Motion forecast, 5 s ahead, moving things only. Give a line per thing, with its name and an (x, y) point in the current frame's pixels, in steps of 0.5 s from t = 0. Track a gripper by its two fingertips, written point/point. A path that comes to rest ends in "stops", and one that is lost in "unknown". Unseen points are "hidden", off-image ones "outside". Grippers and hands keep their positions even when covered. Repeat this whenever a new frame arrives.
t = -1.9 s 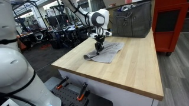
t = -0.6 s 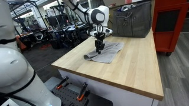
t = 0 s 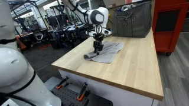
gripper: (98, 55)/(95, 53) (96, 55)/(96, 55) (96, 55)/(96, 55) (99, 51)/(99, 51) (106, 51)/(106, 51) (112, 52)/(112, 52) (113, 54)/(112, 54) (112, 50)/(110, 48) (111, 45)/(107, 42) (117, 45)/(113, 42) (117, 44)/(114, 43)

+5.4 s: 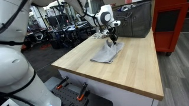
gripper: (115, 44)/(115, 44) (117, 42)/(117, 42) (117, 40)/(117, 40) (121, 39)/(121, 39) (123, 41)/(121, 39) (117, 38)/(114, 36) (110, 39)/(107, 36) (107, 45)/(105, 41) (105, 52)/(103, 47) (104, 55)/(102, 50) (99, 58)/(98, 52)

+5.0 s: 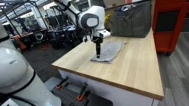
grey towel: (108, 52) (108, 52) (108, 52) (108, 52) (108, 52) (108, 52) (108, 52) (108, 51) (109, 50) (109, 48) (108, 48)
gripper: (99, 58)/(98, 52) (99, 58)/(98, 52) (100, 60)/(100, 54) (99, 61)/(100, 55) (100, 64)/(103, 57) (100, 63)/(103, 57) (102, 61)/(103, 59) (103, 60)/(103, 59) (103, 55)/(103, 55) (99, 49)/(99, 49) (100, 46)/(100, 46)

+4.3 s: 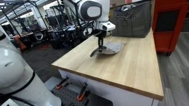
grey towel: (109, 48) (109, 48) (108, 48) (109, 47) (110, 46) (110, 45) (110, 44) (111, 47) stops
gripper: (101, 52)/(101, 52) (98, 47)/(98, 47) (101, 46)/(101, 45) (104, 43)/(104, 43) (107, 40)/(107, 40) (109, 38)/(108, 38) (107, 36)/(107, 36) (109, 35)/(108, 35) (110, 38)/(107, 38) (108, 44)/(104, 41) (108, 47)/(104, 43)

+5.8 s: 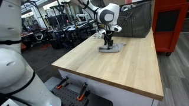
gripper: (109, 49)/(105, 45) (109, 50)/(108, 48) (108, 49)/(108, 48) (106, 43)/(106, 43) (106, 42)/(106, 42) (107, 42)/(107, 42) (107, 42)/(107, 42) (107, 42)/(107, 42) (107, 41)/(107, 41) (107, 37)/(107, 37) (109, 37)/(109, 37)

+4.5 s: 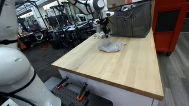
gripper: (107, 37)/(107, 37) (109, 37)/(109, 37) (108, 36)/(107, 36) (108, 37)/(108, 37) (109, 36)/(109, 36) (109, 36)/(109, 36) (109, 36)/(109, 36) (111, 36)/(111, 36) (111, 34)/(111, 34) (110, 36)/(109, 35) (113, 35)/(111, 34)

